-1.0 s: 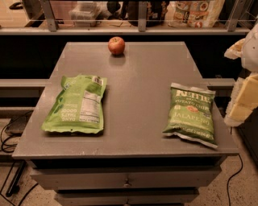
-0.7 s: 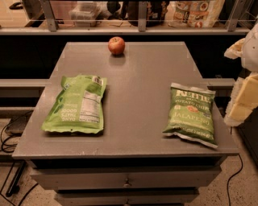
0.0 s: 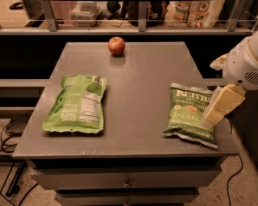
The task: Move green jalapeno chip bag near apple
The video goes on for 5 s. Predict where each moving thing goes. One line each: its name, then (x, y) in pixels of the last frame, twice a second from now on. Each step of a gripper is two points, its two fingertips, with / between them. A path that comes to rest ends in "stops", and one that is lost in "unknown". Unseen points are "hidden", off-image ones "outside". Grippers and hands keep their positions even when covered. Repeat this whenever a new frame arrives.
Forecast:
green jalapeno chip bag: (191, 114) (191, 114) (191, 114) (192, 113) (192, 112) (192, 109) (193, 88) (192, 67) (188, 66) (175, 56) (162, 46)
robot gripper: (211, 66)/(205, 124) (202, 78)/(195, 128) (193, 90)/(186, 132) (192, 95)/(188, 124) (193, 101)/(190, 119) (194, 100)/(191, 116) (197, 78)/(193, 96) (198, 57)/(194, 75) (193, 56)/(189, 74) (179, 49)/(175, 64) (165, 42)/(161, 54)

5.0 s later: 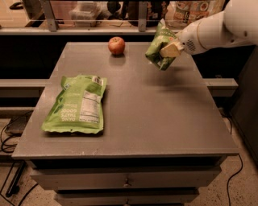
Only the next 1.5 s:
green jalapeno chip bag: (162, 46) (155, 46) (148, 48) (142, 51)
robot gripper: (165, 42)/(161, 54) (158, 42)/(154, 53) (150, 43)/(146, 54) (145, 45)/(141, 56)

